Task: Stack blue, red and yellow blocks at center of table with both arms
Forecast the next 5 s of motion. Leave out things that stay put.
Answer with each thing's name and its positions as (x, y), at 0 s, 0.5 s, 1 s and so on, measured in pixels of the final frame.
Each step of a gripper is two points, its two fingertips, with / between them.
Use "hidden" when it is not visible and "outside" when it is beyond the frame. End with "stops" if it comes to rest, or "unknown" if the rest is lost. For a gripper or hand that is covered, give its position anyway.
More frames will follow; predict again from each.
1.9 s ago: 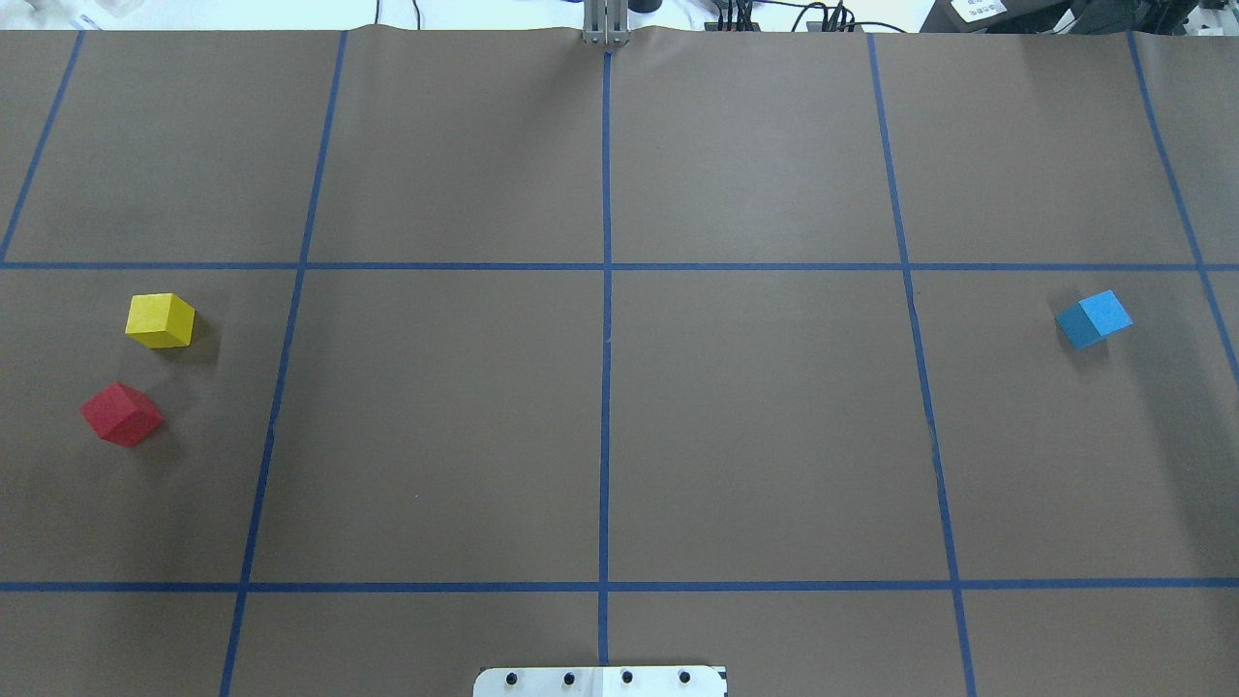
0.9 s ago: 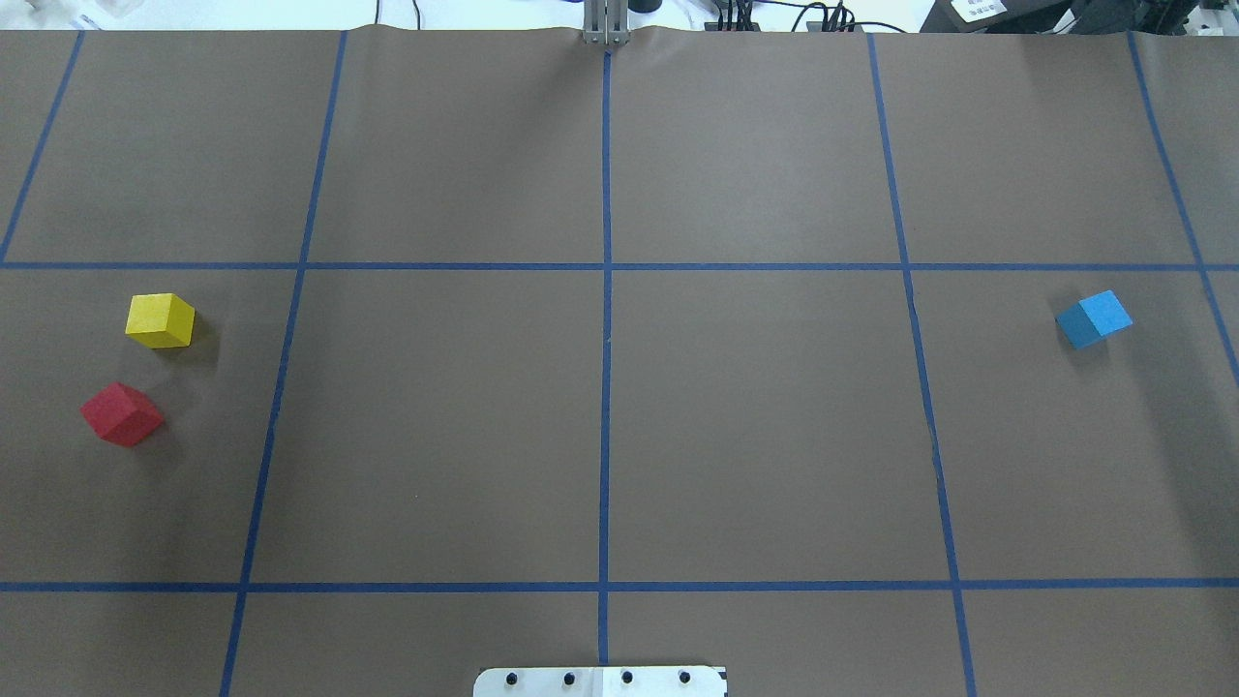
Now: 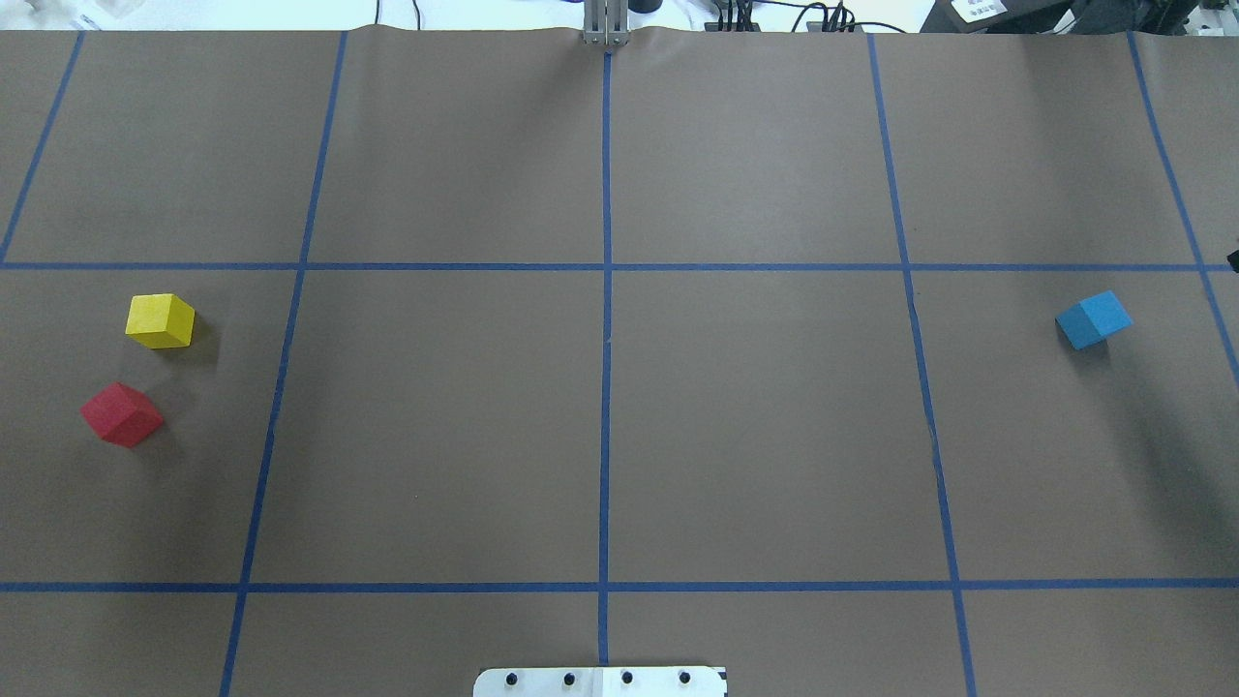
blue block: (1094, 319) (1094, 319) (1094, 319) (1091, 319) (1085, 318) (1066, 276) (939, 221) (739, 245) (602, 308) (596, 336) (603, 345)
robot's right gripper: outside (1124, 278)/(1185, 256) (1084, 304)/(1144, 287) (1076, 327)/(1135, 310) (1070, 333)/(1119, 318) (1057, 287)/(1090, 278) (945, 204)/(983, 197) (685, 249)/(728, 248) (574, 313)/(615, 312) (577, 337)/(617, 335) (588, 344)/(628, 343)

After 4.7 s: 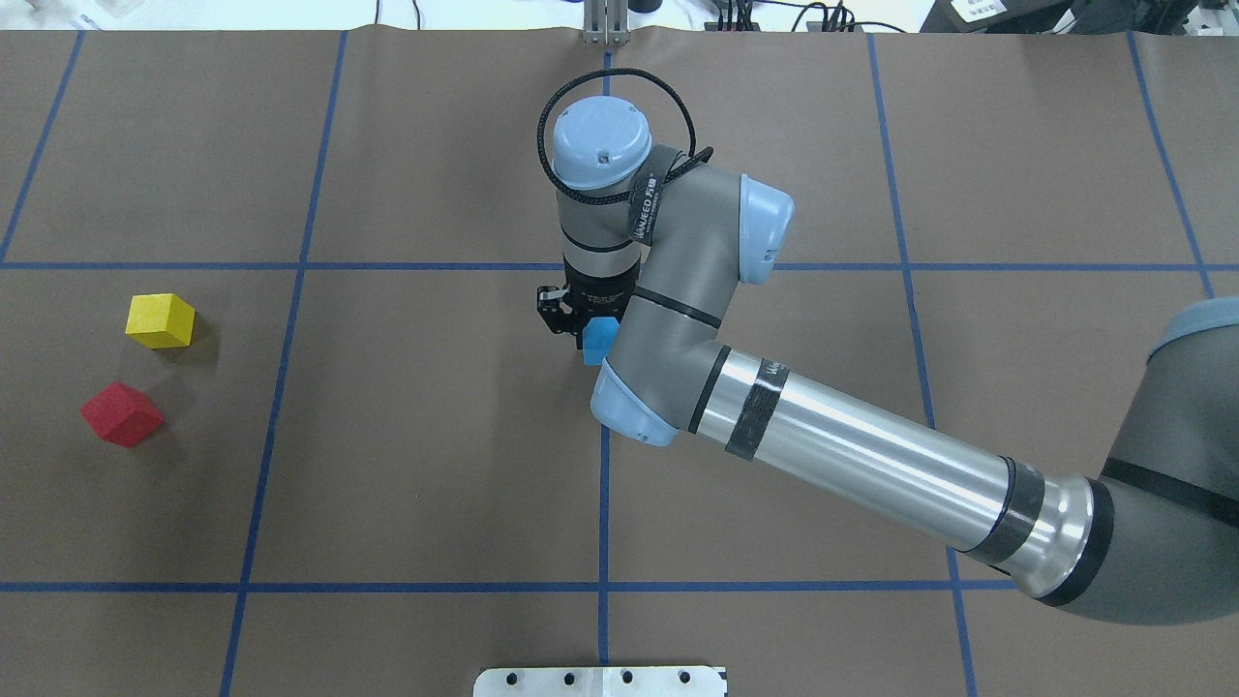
robot's left gripper: outside outside outside outside outside/(31, 223) (38, 272)/(111, 277) (88, 336)/(148, 367) (69, 359)/(122, 399) (75, 375)/(126, 415) (86, 390)/(136, 429) (99, 393)/(146, 430)
robot's right gripper: (584, 340)/(624, 339) (588, 349)/(629, 347) (568, 336)/(638, 337) (601, 248)/(678, 258) (720, 205)/(794, 211) (789, 211)/(861, 210) (815, 221)/(886, 217) (824, 227)/(894, 223) stops

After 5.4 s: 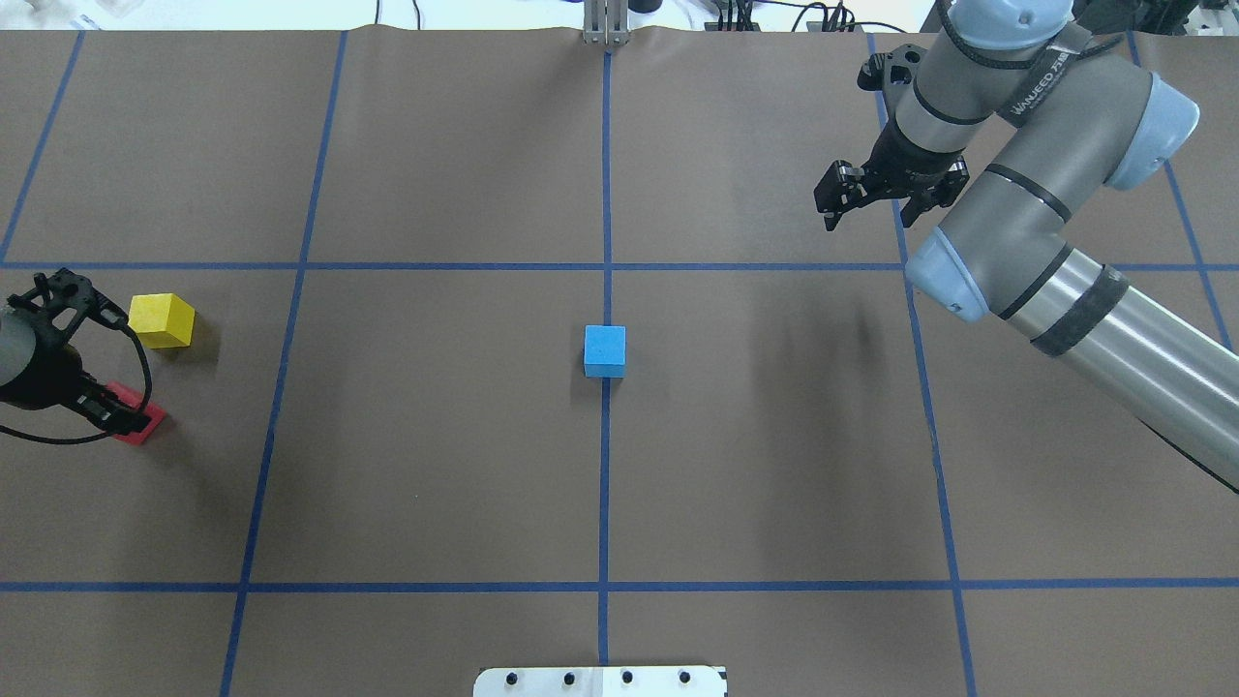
red block: (128, 412) (208, 376) (318, 345) (536, 302) (598, 312) (604, 330) stops
robot's left gripper: (115, 403)/(143, 425) (171, 381)/(203, 401) (337, 331)/(381, 343) (522, 304)/(569, 307) (581, 315)/(627, 314) (585, 332)/(630, 333) stops
robot's right gripper: (830, 224)/(900, 221) (831, 225)/(901, 222) (835, 227)/(905, 224) (860, 218)/(930, 215) (935, 198)/(1005, 190) (959, 191)/(1029, 182) stops

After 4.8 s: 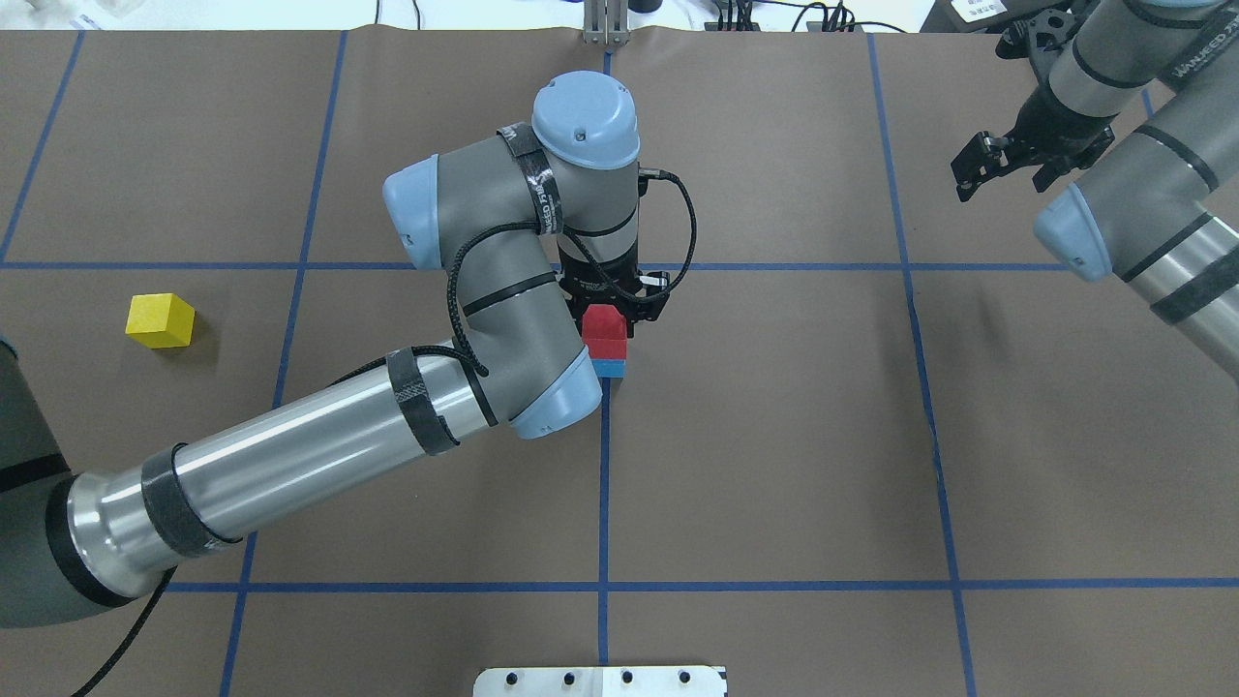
robot's left gripper: (585, 332)/(628, 333) (583, 328)/(625, 330) (581, 327)/(624, 329) (568, 322)/(641, 324) (534, 259)/(614, 258) (250, 226)/(334, 234) (123, 270)/(199, 277) (120, 284)/(192, 288) (117, 293)/(189, 296) (120, 304)/(191, 307) (131, 315)/(194, 318)

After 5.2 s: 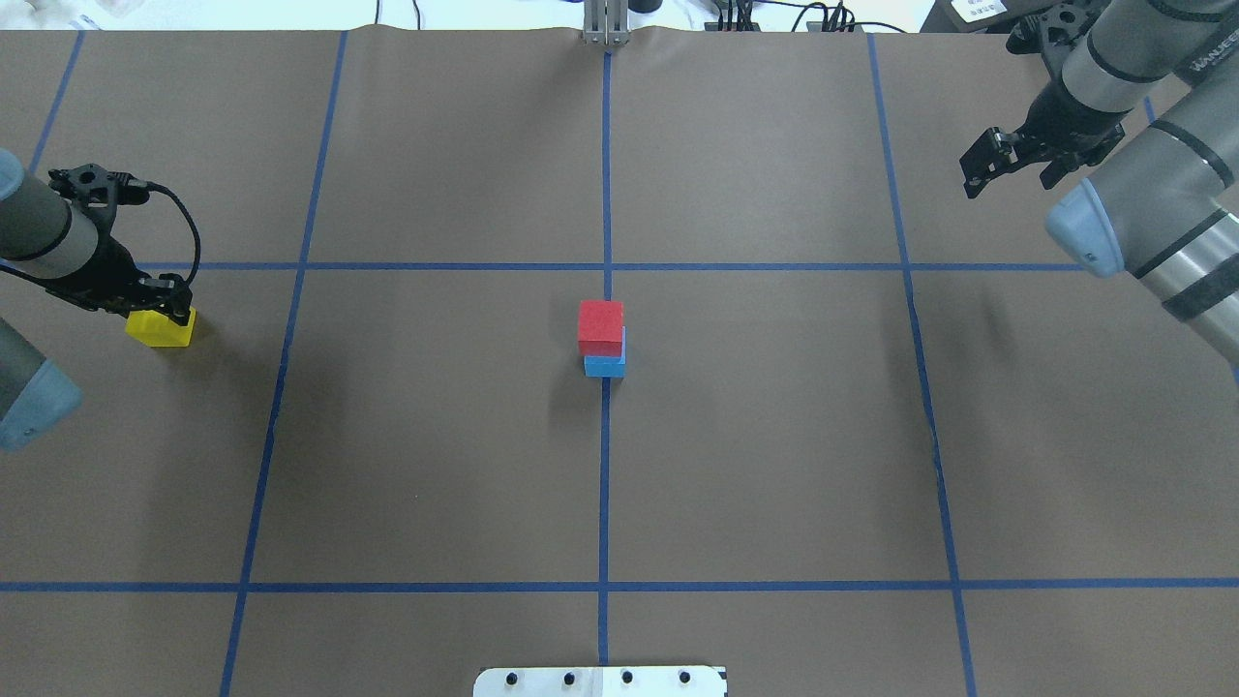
yellow block: (161, 319) (205, 285) (341, 230) (535, 263) (583, 294) (592, 302) (600, 312) stops
robot's left gripper: (135, 316)/(191, 319) (177, 285)/(220, 287) (316, 226)/(364, 230) (511, 262)/(560, 264) (563, 293)/(609, 296) (571, 300)/(617, 304) (579, 309)/(625, 313) (580, 313)/(626, 314) (566, 311)/(645, 312) (554, 287)/(638, 287) (310, 275)/(400, 288)
robot's right gripper: (970, 193)/(1041, 184) (969, 192)/(1039, 184) (990, 189)/(1062, 180) (1008, 179)/(1081, 172) (1006, 180)/(1079, 174) (1007, 182)/(1079, 177) (1007, 183)/(1079, 177) (1008, 181)/(1080, 175) (1009, 179)/(1082, 173) (1018, 169)/(1090, 165) (1038, 163)/(1111, 157)

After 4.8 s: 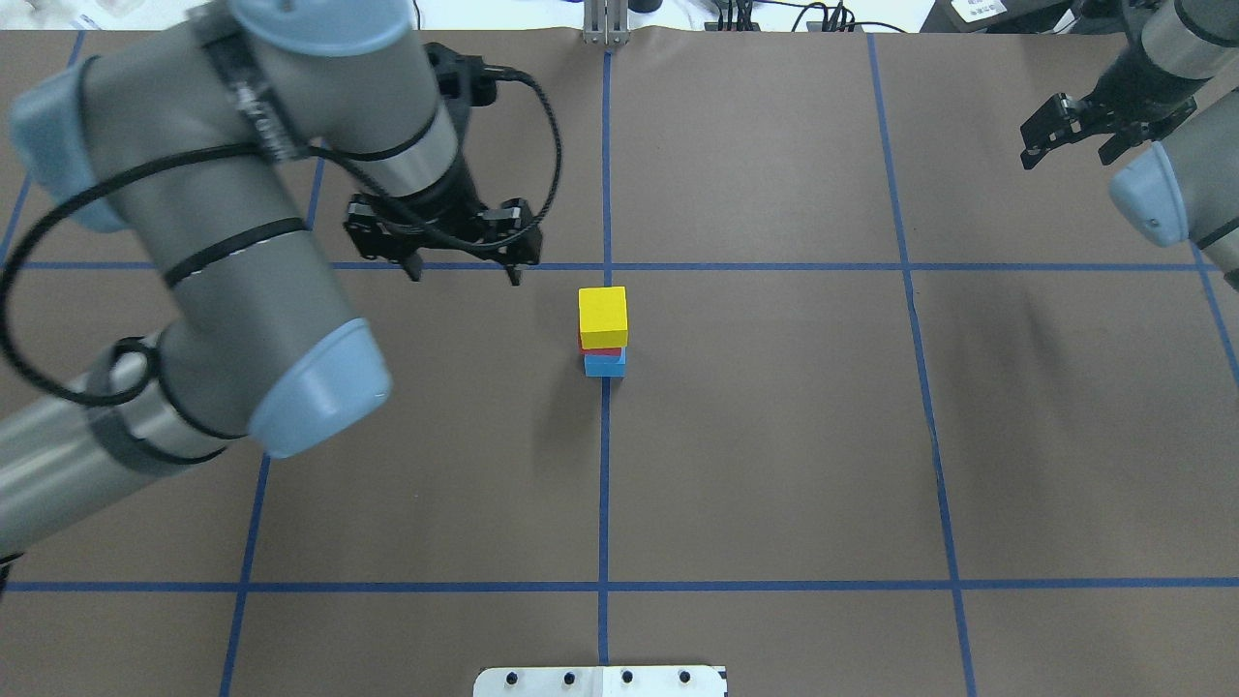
robot's left gripper: (422, 273)/(513, 278) (61, 252)/(150, 277) outside outside outside outside outside outside stops
robot's right gripper: (1028, 164)/(1101, 159) (1061, 166)/(1136, 158) (1158, 175)/(1236, 166) outside outside outside outside outside stops

